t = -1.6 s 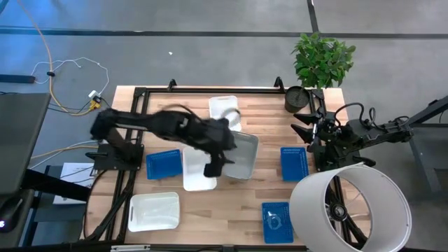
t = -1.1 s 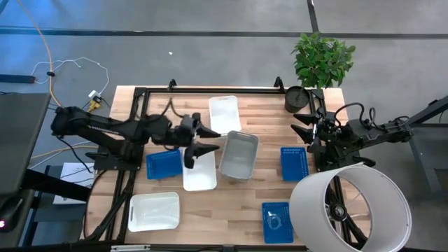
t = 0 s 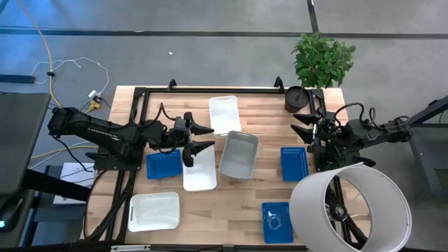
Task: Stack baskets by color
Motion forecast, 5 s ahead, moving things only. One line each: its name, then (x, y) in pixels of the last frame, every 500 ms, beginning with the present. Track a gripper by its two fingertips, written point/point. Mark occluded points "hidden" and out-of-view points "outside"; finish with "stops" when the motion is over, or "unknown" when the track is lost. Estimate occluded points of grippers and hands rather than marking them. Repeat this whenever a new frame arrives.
white plastic basket: (225, 115) (225, 115) (225, 115) (225, 115) (225, 115) (225, 115) (225, 116) (223, 117) (217, 118) (208, 119) (200, 127)
robot's left gripper: (214, 131)/(215, 142) (214, 131)/(215, 141) (214, 127)/(215, 137) (212, 122)/(215, 133) (211, 100)/(220, 108) (209, 112)/(218, 117) (206, 115)/(214, 117) (210, 116)/(211, 116) (204, 96)/(205, 96) (191, 95)/(191, 95) (186, 124)/(186, 124)

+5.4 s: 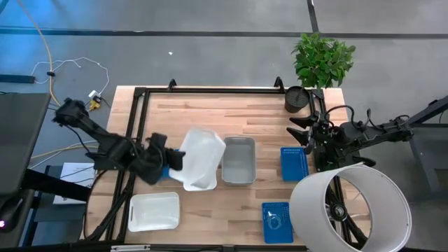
white plastic basket: (197, 157) (192, 167) (194, 167) (199, 164) (200, 163) (198, 165) (198, 160) (198, 158) (197, 164) stops
robot's left gripper: (185, 152)/(185, 152) (178, 164)/(178, 164) (179, 163)/(179, 163) (183, 163)/(183, 163) (185, 160)/(185, 160) (181, 163)/(181, 163) (182, 158)/(182, 158) (182, 154)/(182, 154) (179, 163)/(179, 163) (181, 166)/(181, 166) (183, 163)/(183, 163)

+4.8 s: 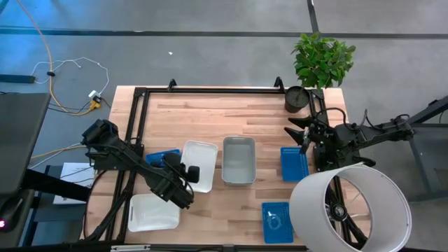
robot's left gripper: (182, 164)/(182, 164) (182, 160)/(187, 161) (183, 147)/(194, 154) (173, 115)/(183, 124) (189, 117)/(191, 128) (190, 114)/(193, 126) (189, 110)/(192, 122) (189, 112)/(192, 123) (189, 112)/(192, 123) (189, 111)/(192, 123) (191, 118)/(193, 131)
robot's right gripper: (285, 128)/(288, 120) (285, 128)/(288, 120) (285, 128)/(288, 120) (284, 130)/(288, 120) (284, 130)/(288, 120) (284, 135)/(286, 124) (284, 141)/(284, 129) stops

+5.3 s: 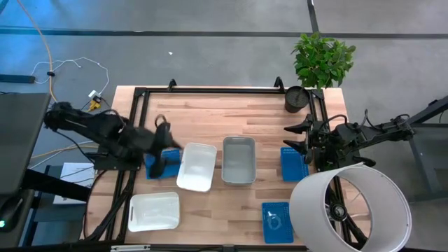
white plastic basket: (154, 211) (154, 211) (154, 211) (153, 213) (153, 215) (186, 183) (198, 155) (196, 163) (197, 166) stops
robot's left gripper: (184, 149)/(183, 162) (156, 182)/(154, 193) (156, 188)/(155, 199) (156, 195)/(156, 196) (157, 198)/(157, 198) (181, 162)/(181, 162) (184, 152)/(184, 152) (180, 158)/(180, 158) stops

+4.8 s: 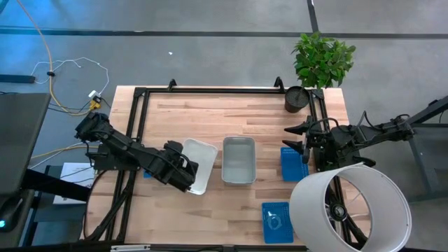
robot's left gripper: (179, 161)/(179, 161) (182, 161)/(182, 161) (180, 160)/(184, 161) (176, 144)/(185, 149) (190, 126)/(198, 134) (214, 123)/(217, 133) (213, 129)/(215, 140) (205, 141)/(204, 152) (207, 143)/(206, 151) (206, 147)/(206, 147) (203, 151)/(203, 151)

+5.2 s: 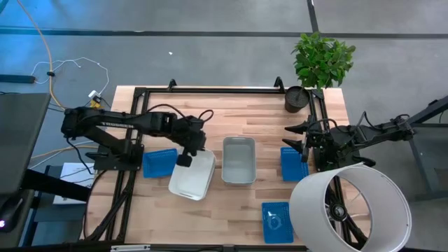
robot's left gripper: (204, 150)/(204, 150) (207, 153)/(207, 153) (207, 150)/(207, 150) (208, 144)/(207, 150) (209, 132)/(208, 143) (205, 110)/(207, 122) (194, 110)/(196, 121) (193, 110)/(195, 121) (187, 107)/(189, 118) stops

